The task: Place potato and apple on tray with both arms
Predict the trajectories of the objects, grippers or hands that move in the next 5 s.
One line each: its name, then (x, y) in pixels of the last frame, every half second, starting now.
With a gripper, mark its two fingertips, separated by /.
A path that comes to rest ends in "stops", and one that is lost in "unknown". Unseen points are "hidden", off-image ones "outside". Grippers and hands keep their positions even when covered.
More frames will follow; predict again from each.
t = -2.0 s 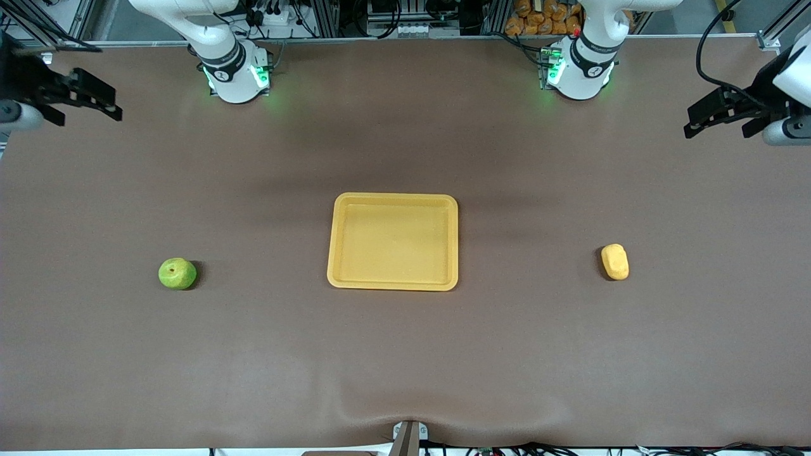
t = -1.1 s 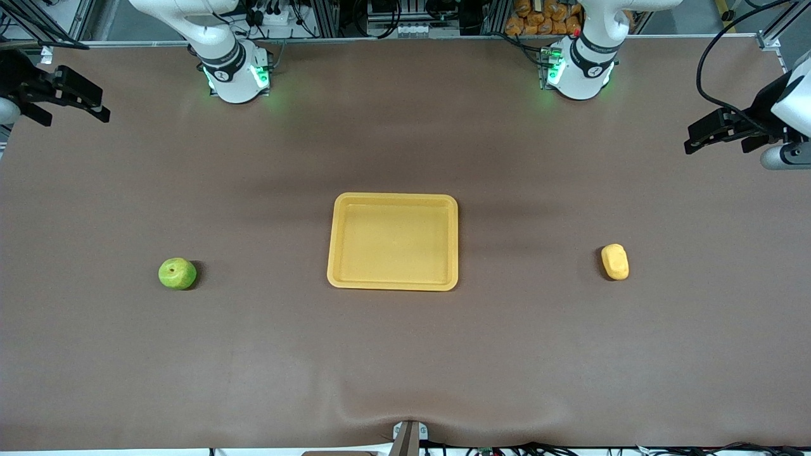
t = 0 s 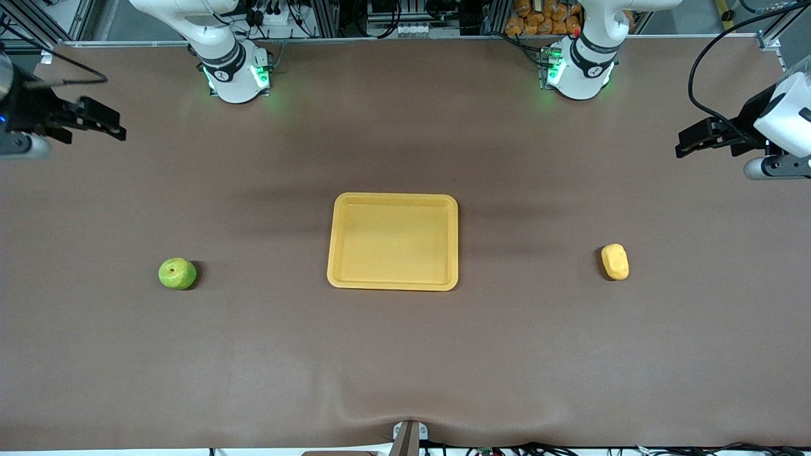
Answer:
green apple: (177, 274) (177, 274) (177, 274) (177, 274) (177, 274) (177, 274) (177, 274) (177, 274) (177, 274) (171, 272) (156, 265)
robot's left gripper: (683, 157)/(735, 155) (682, 168)/(733, 165) (678, 186)/(725, 182) (668, 207)/(711, 201) (648, 236)/(688, 231) (633, 253)/(666, 245) (623, 261)/(654, 253) (618, 267)/(648, 260) (614, 268)/(644, 260) (611, 268)/(640, 260) (606, 268)/(634, 261)
robot's right gripper: (75, 140)/(124, 136) (112, 184)/(154, 181) (103, 197)/(142, 189) (120, 218)/(157, 209) (133, 236)/(169, 225) (144, 257)/(178, 247) (159, 273)/(192, 262) (152, 277)/(187, 264) (157, 282)/(190, 269) (158, 280)/(187, 270) (126, 270)/(160, 257)

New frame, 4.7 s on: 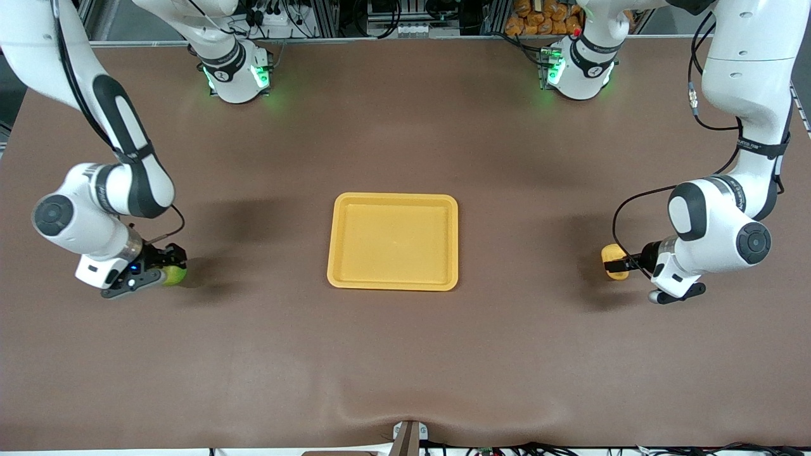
green apple: (169, 271) (151, 262) (149, 256) (208, 251) (277, 244) (329, 242) (356, 241) stops
yellow potato: (615, 261) (615, 261) (614, 261) (611, 264) (600, 257) (574, 249) (526, 240) hidden hidden hidden hidden
robot's left gripper: (609, 268)/(639, 260) (606, 268)/(631, 262) (607, 267)/(624, 263) (605, 270)/(622, 266) (598, 263)/(617, 261) (569, 253)/(589, 255) (515, 243)/(536, 245) (466, 238)/(487, 237) (434, 241)/(454, 239) (429, 244)/(448, 242) (428, 245)/(447, 243)
robot's right gripper: (151, 277)/(181, 266) (120, 265)/(155, 251) (130, 264)/(166, 247) (186, 258)/(222, 243) (262, 248)/(295, 235) (319, 243)/(351, 237) (345, 244)/(374, 241) (345, 241)/(374, 238) (339, 239)/(372, 237) (338, 245)/(372, 243) (278, 258)/(317, 263)

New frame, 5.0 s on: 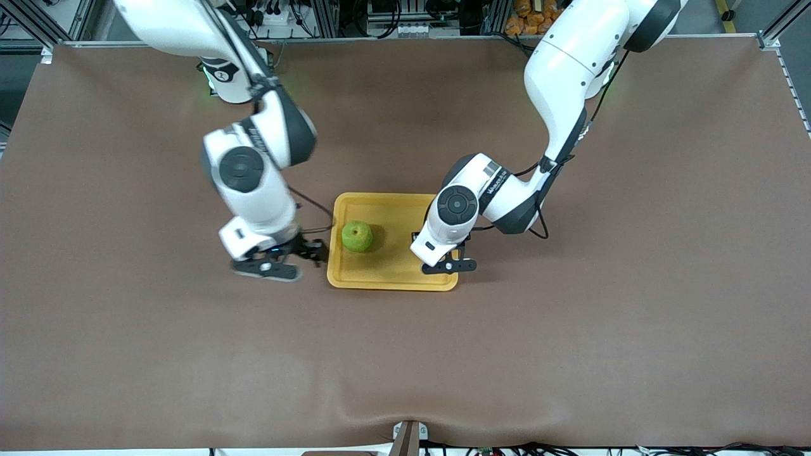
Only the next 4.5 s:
robot's left gripper: (428, 245)/(447, 243) (424, 249)/(455, 247) (453, 272)/(491, 269) (539, 272)/(583, 265) (597, 257)/(647, 249) (635, 244)/(690, 240) (654, 176)/(712, 169) (682, 137)/(736, 128) (684, 129)/(738, 124) (684, 122)/(739, 122)
robot's right gripper: (278, 258)/(317, 263) (168, 253)/(212, 254) (91, 214)/(136, 214) (54, 161)/(103, 160) (48, 157)/(98, 156) stops

